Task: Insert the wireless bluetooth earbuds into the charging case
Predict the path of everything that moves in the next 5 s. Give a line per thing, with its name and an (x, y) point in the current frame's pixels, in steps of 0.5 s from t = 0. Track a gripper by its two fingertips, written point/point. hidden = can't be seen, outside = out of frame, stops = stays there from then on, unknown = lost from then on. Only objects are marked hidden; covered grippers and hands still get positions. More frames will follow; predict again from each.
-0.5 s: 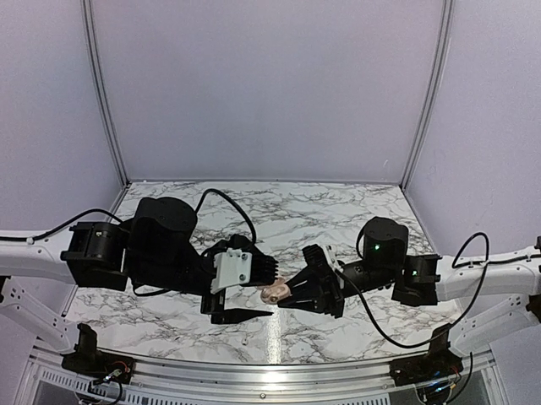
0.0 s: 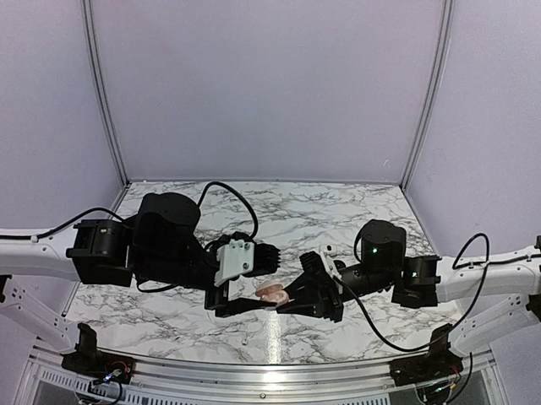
pink earbud charging case: (272, 295) (274, 286) (276, 277) (283, 277) (279, 275) (285, 275) (289, 269) (289, 271) (285, 278) (280, 267) hidden
robot's left gripper: (274, 261)/(274, 304) (276, 265)/(278, 301) (282, 256)/(289, 285) (284, 244)/(295, 273) (287, 240)/(297, 282) (262, 214)/(276, 249) (272, 254)/(275, 295) (278, 264)/(279, 307) (277, 272)/(275, 318) (269, 252)/(273, 301) (274, 260)/(275, 289)
robot's right gripper: (277, 310)/(275, 301) (276, 308)/(274, 298) (280, 296)/(279, 286) (285, 290)/(285, 280) (281, 290)/(281, 280) (286, 289)/(286, 279) (290, 282)/(290, 273) (290, 284)/(289, 275) (287, 288)/(285, 280) (280, 279)/(280, 272) (278, 281)/(278, 274)

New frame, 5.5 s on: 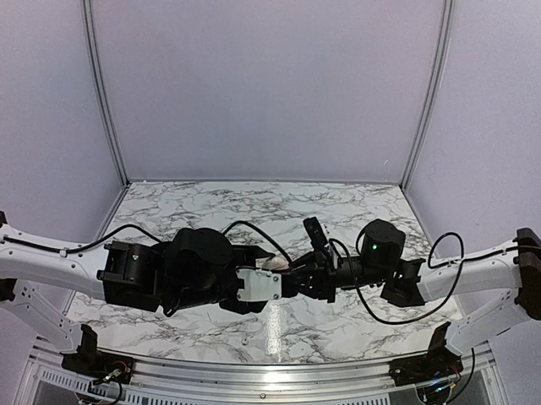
pink earbud charging case: (276, 267) (283, 242) (287, 249) (292, 256) stops
robot's left gripper: (272, 255)/(274, 290) (207, 196)/(238, 229) (196, 205)/(231, 223) (188, 207)/(223, 217) (176, 199)/(207, 201) (160, 231)/(188, 226) (159, 248)/(186, 244) (159, 249)/(186, 244) (159, 249)/(186, 244) (159, 249)/(186, 244) (158, 244)/(185, 239)
robot's right gripper: (278, 278)/(278, 272) (284, 250)/(287, 248) (293, 265)/(297, 264) (295, 259)/(307, 256) (312, 207)/(336, 202) (346, 228)/(373, 224) (353, 238)/(380, 234) (353, 240)/(380, 236) (353, 240)/(380, 236) (353, 240)/(380, 236) (358, 234)/(385, 231)

